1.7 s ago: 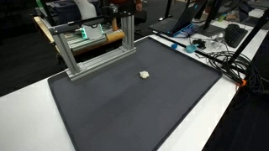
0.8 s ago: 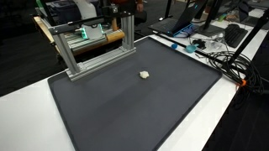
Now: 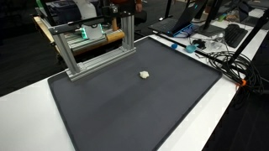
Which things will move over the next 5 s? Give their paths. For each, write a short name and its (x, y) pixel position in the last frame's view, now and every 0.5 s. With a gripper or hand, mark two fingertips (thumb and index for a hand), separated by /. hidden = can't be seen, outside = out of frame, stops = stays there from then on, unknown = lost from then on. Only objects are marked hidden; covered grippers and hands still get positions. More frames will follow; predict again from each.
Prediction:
gripper: outside (103, 3)/(119, 2) (105, 5)/(120, 4) (106, 9)/(121, 8) (107, 11)/(120, 9) (106, 10)/(120, 8) (106, 6)/(122, 4) (105, 6)/(121, 5) (106, 9)/(121, 8) stops

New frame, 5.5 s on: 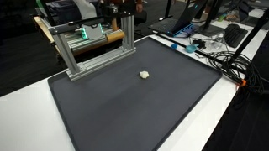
gripper: (105, 9)/(121, 8) (106, 9)/(122, 8) (106, 9)/(121, 8) (107, 9)/(122, 8) (107, 10)/(120, 9) (107, 12)/(118, 11) stops

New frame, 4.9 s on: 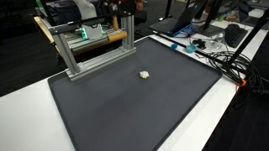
wooden dough roller: (116, 31) (117, 31) (117, 31) (117, 32) (118, 32) (119, 31) (129, 31) (140, 37) (143, 50) (143, 54) (143, 57)
human hand: (137, 9)/(140, 10) (137, 9)/(140, 10) (137, 9)/(140, 10) (137, 9)/(140, 10) (137, 9)/(139, 10) (138, 8)/(140, 11) (151, 16)/(153, 18) (154, 15)/(156, 17) outside (155, 13)/(157, 14) (156, 15)/(159, 17)
gripper: (109, 11)/(117, 10) (109, 12)/(117, 11) (110, 13)/(117, 11) (110, 13)/(117, 11) (110, 11)/(118, 9) (111, 2)/(121, 3) (122, 0)/(132, 1) (133, 8)/(141, 8) (141, 30)/(147, 28) (140, 35)/(147, 33) (138, 40)/(145, 39)

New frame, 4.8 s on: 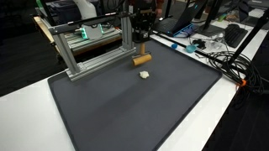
wooden dough roller: (142, 55) (143, 60) (147, 64) (146, 65) (143, 65) (141, 59) (142, 61) (144, 65) (145, 67) stops
gripper: (139, 37)/(146, 36) (139, 42)/(147, 41) (144, 45)/(152, 43) (146, 49)/(153, 48) (143, 50)/(151, 49) (136, 40)/(145, 39) (138, 42)/(147, 41) (142, 49)/(150, 49) (143, 50)/(151, 49) stops

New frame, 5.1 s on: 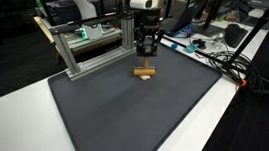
wooden dough roller: (145, 68) (145, 68) (145, 69) (145, 70) (143, 73) (139, 77) (136, 80) (144, 68) (148, 64) (148, 69) (148, 67)
gripper: (143, 51)/(151, 51) (143, 51)/(152, 52) (143, 52)/(152, 53) (143, 53)/(152, 53) (143, 54)/(152, 55) (141, 59)/(150, 60) (136, 60)/(145, 62) (139, 43)/(149, 44) (146, 44)/(155, 44) (146, 51)/(154, 51) (145, 51)/(153, 50)

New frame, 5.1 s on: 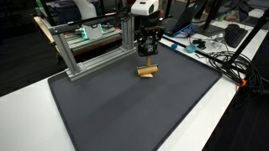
wooden dough roller: (148, 67) (146, 64) (145, 60) (145, 57) (146, 57) (147, 63) (146, 67) (146, 69) (146, 72) (146, 76) (144, 77)
gripper: (144, 51)/(153, 49) (143, 48)/(151, 47) (141, 43)/(150, 42) (144, 34)/(152, 34) (144, 37)/(152, 37) (144, 45)/(153, 45) (145, 48)/(153, 49) (146, 50)/(154, 51) (147, 52)/(155, 54) (147, 56)/(155, 57) (145, 57)/(153, 59)

